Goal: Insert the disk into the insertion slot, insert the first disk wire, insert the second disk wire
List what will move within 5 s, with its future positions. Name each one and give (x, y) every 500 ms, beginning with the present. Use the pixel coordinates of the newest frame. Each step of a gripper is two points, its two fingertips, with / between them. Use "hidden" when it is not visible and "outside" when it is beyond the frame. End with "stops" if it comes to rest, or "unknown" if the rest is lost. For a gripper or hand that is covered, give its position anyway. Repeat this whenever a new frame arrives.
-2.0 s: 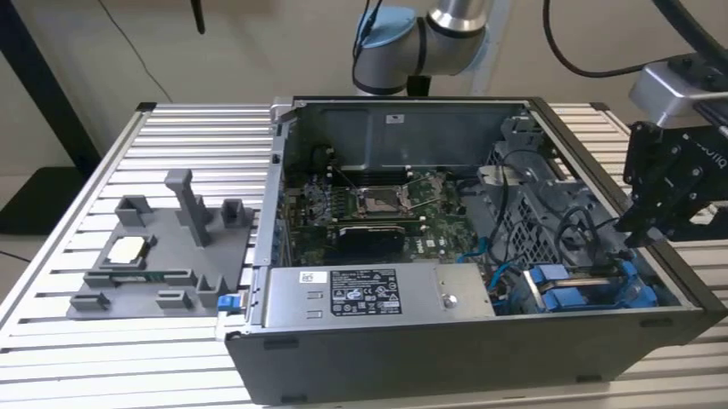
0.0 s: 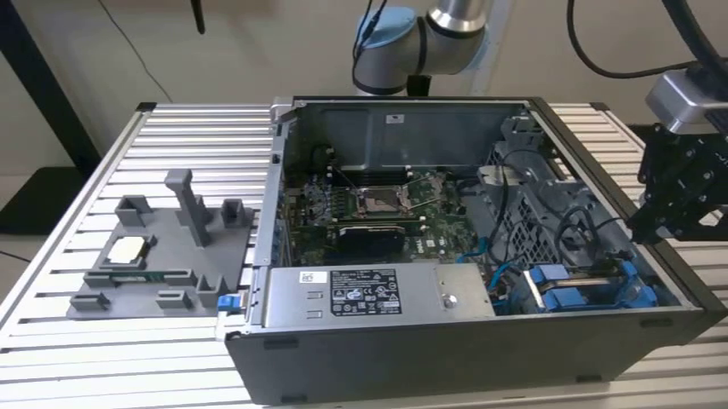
gripper: (637, 227)/(645, 240) (635, 231)/(641, 243) (635, 236)/(638, 242) (635, 236)/(639, 242) (638, 234)/(641, 240) (639, 235)/(642, 241) (637, 238)/(640, 244) (638, 237)/(641, 243) (642, 231)/(645, 236) (641, 227)/(644, 232) (635, 223)/(638, 228)

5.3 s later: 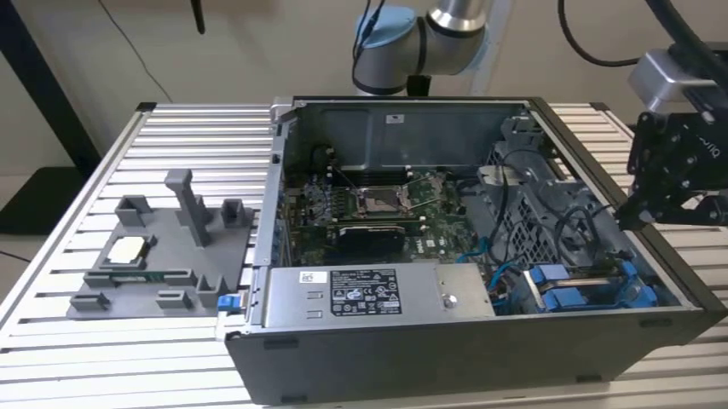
black disk cable with connector: (597, 211) (584, 207) (570, 205) (562, 206) (557, 209) (558, 216) (561, 220) (563, 221) stops
gripper: (626, 219)/(628, 224) (608, 215)/(610, 220) (589, 214)/(591, 219) (574, 216)/(576, 221) (571, 220)/(573, 225) (571, 227)/(574, 232) (571, 233)/(573, 238) (572, 237)/(574, 242) (573, 240)/(576, 245) (576, 247)/(579, 252) (580, 250)/(583, 255)

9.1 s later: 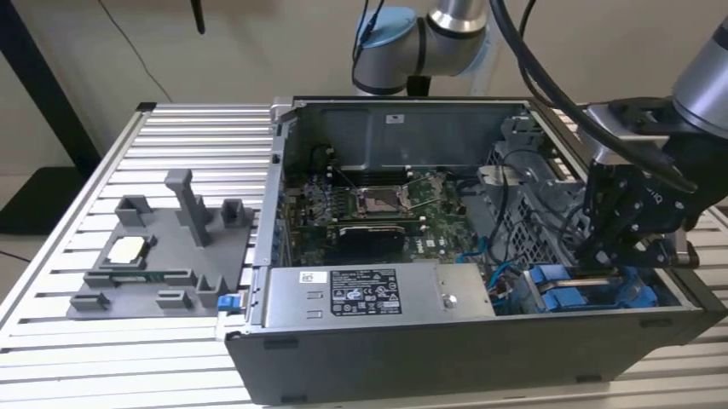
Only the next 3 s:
gripper: (586, 260)/(589, 265) (584, 263)/(586, 268) (584, 260)/(587, 266) (592, 244)/(599, 256) (602, 229)/(610, 241) (611, 217)/(619, 229) (611, 217)/(618, 229)

